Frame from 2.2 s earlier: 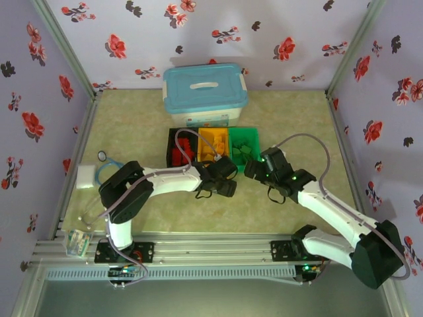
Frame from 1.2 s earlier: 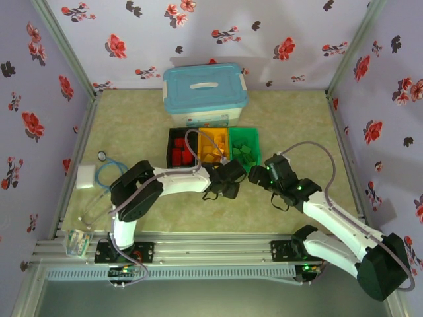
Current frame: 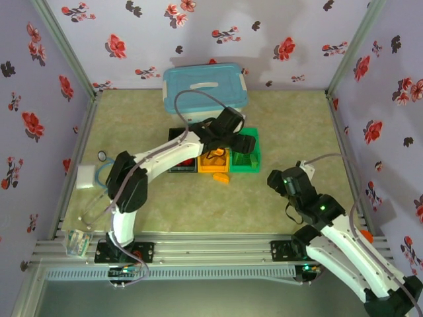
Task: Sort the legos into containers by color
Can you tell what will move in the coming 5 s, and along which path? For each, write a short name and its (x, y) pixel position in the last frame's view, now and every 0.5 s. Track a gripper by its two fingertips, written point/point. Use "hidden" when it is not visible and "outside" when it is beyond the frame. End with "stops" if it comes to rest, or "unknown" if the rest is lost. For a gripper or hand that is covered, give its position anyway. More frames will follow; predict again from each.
yellow lego brick: (221, 178) (221, 178) (221, 178) hidden hidden hidden hidden hidden hidden (220, 158) (220, 158)
robot's left gripper: (233, 140)/(251, 144) (204, 161)/(221, 166) (197, 174)/(215, 178) (210, 172)/(229, 179) (212, 173)/(230, 181) (214, 176)/(230, 183) (215, 176)/(227, 181) (210, 157)/(223, 162) (203, 136)/(221, 140) (191, 137)/(212, 142) (149, 145)/(176, 147)
robot's right gripper: (275, 175)/(291, 184) (259, 171)/(273, 176) (247, 163)/(259, 168) (255, 167)/(268, 173) (260, 171)/(272, 177) (262, 172)/(274, 178) (263, 174)/(275, 180) (263, 174)/(275, 180) (265, 176)/(277, 183) (262, 176)/(280, 185) (265, 164)/(289, 170)

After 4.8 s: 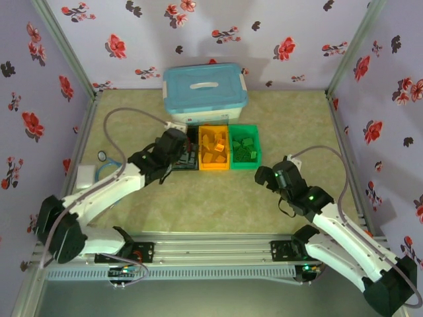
robot's left gripper: (170, 142)/(193, 146) (122, 159)/(150, 158) (109, 173)/(135, 169) (104, 172)/(130, 166) (102, 172)/(128, 165) (98, 171)/(122, 161) (99, 166)/(123, 156) (102, 161)/(126, 153) (114, 154)/(138, 151) (110, 147)/(134, 143) (111, 148)/(134, 144)
robot's right gripper: (262, 172)/(283, 180) (275, 158)/(301, 162) (287, 161)/(314, 167) (294, 166)/(319, 173) (296, 161)/(319, 170) (299, 156)/(322, 167) (305, 153)/(326, 165) (286, 151)/(310, 156) (286, 150)/(309, 155) (293, 141)/(315, 148) (292, 142)/(314, 149)

